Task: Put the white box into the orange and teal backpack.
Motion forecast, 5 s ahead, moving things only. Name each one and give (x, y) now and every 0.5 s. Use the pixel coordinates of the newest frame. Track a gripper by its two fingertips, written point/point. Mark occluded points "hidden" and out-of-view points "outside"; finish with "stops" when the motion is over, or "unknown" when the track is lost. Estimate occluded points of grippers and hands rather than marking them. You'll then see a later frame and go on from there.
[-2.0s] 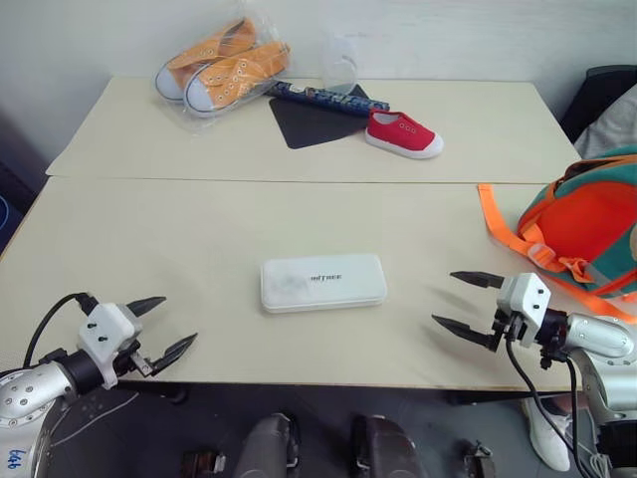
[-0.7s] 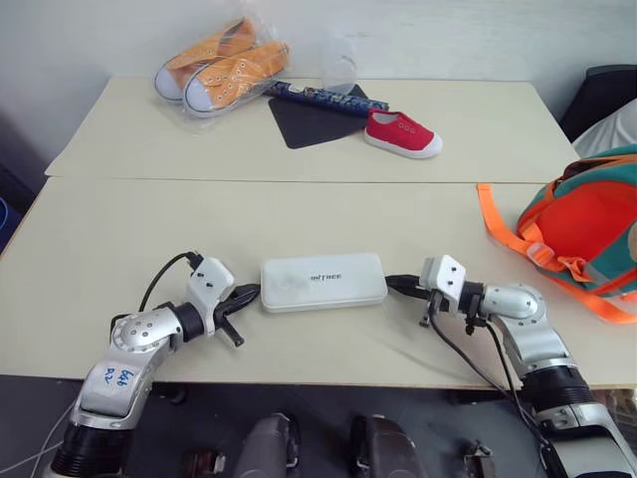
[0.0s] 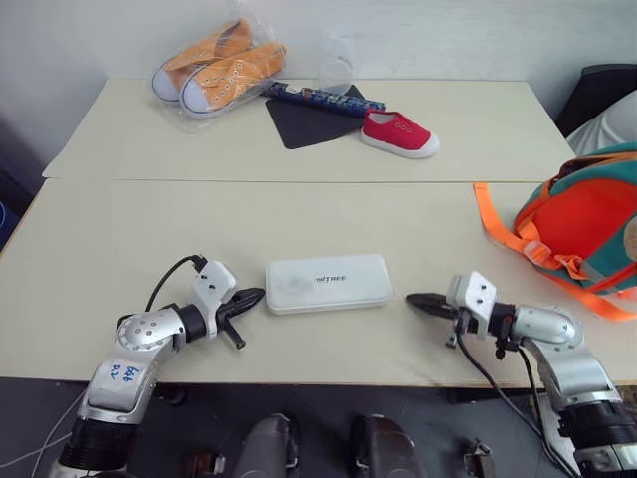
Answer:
white rectangular box: (328, 284) (324, 288) (323, 292) (325, 295) (321, 294) (333, 280) (344, 255) (340, 251) (309, 240) (246, 233) (247, 218)
orange and teal backpack: (591, 227) (591, 227) (591, 227) (591, 227) (591, 227) (591, 227) (591, 223) (591, 219) (570, 217) (477, 234) (458, 255)
beige plush keychain: (635, 242) (635, 242) (635, 242) (635, 242) hidden hidden hidden hidden (583, 200) (441, 213) (450, 264)
left gripper: (265, 290)/(265, 293) (269, 286)/(270, 292) (266, 286)/(264, 292) (266, 285)/(259, 291) (302, 276)/(295, 284) (317, 276)/(309, 281) (320, 259)/(314, 260) (315, 260)/(309, 257) (286, 254)/(281, 248) (228, 247)/(224, 241) (228, 236)/(223, 231)
right gripper: (406, 296)/(405, 299) (386, 287)/(386, 291) (393, 288)/(393, 293) (404, 285)/(404, 289) (383, 292)/(383, 297) (395, 301)/(395, 306) (458, 285)/(456, 288) (522, 256)/(519, 261) (528, 244)/(523, 250) (425, 300)/(420, 306) (434, 328)/(429, 333)

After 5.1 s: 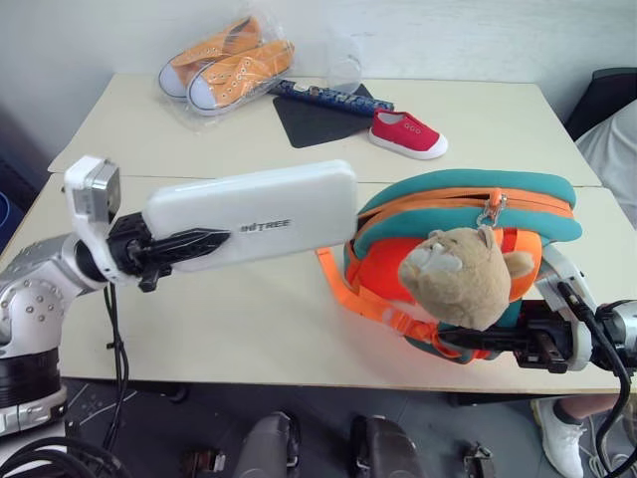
white rectangular box: (251, 215) (338, 212) (406, 214) (436, 223) hidden hidden hidden hidden hidden hidden hidden
orange and teal backpack: (458, 259) (463, 253) (466, 247) (460, 248) (464, 253) (465, 251) (466, 249) (464, 243) (461, 240) (456, 236) (454, 232)
beige plush keychain: (460, 276) (458, 267) (456, 256) (451, 264) (451, 270) (464, 273) (461, 258) (397, 200) (327, 201) (325, 247) (320, 243)
left gripper: (231, 234)/(226, 229) (314, 229)/(311, 221) (384, 227)/(382, 216) (405, 233)/(407, 213) (357, 258)/(370, 195) (429, 287)/(450, 216) (428, 265)/(435, 236) (368, 203)/(366, 185) (309, 204)/(308, 194) (294, 267)/(292, 250) (224, 335)/(215, 296)
right gripper: (441, 332)/(437, 337) (437, 328)/(433, 333) (431, 323)/(427, 328) (424, 323)/(420, 328) (425, 321)/(421, 325) (427, 318)/(423, 322) (428, 311)/(424, 315) (437, 300)/(433, 304) (448, 298)/(444, 302) (460, 286)/(452, 297) (535, 285)/(515, 332)

